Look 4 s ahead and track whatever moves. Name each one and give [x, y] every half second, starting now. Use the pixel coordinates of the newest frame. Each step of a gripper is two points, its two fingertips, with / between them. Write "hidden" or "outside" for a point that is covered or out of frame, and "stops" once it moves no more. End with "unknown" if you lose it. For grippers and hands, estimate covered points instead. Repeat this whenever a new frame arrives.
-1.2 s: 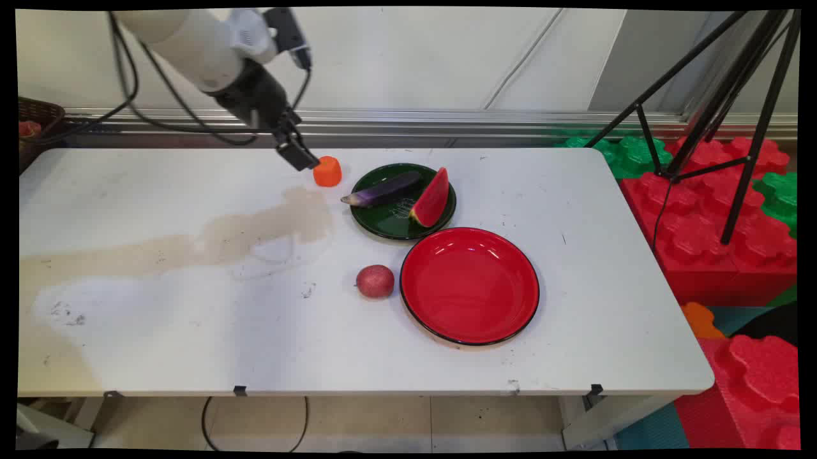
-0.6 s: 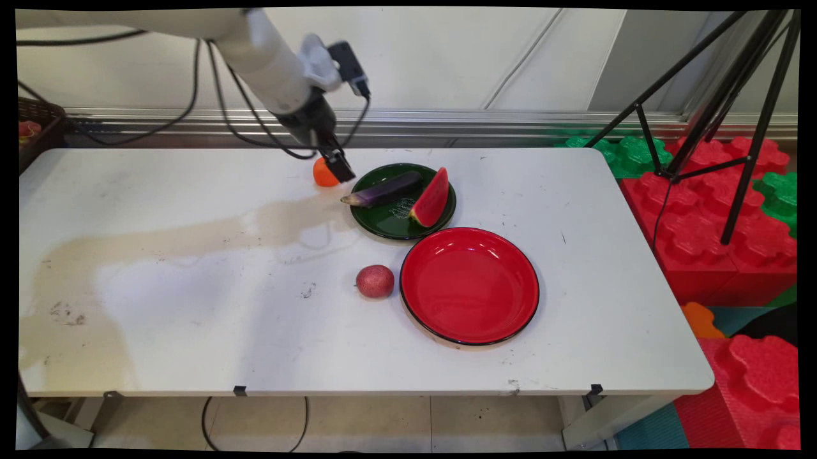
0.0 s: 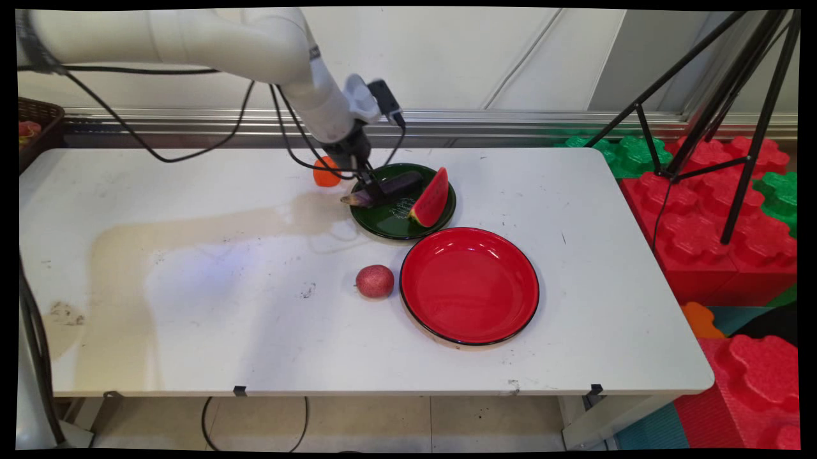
purple eggplant: [384, 190] [384, 188] [382, 181] [370, 158] [335, 150] [296, 177] [276, 216] [282, 242] [294, 254]
black robot gripper: [371, 191]/[382, 199] [377, 186]/[387, 195] [381, 176]/[390, 187] [368, 154]/[377, 167] [332, 148]/[341, 160] [292, 175]/[300, 188] [274, 214]/[280, 229] [283, 242]/[288, 257] [294, 255]/[297, 270]

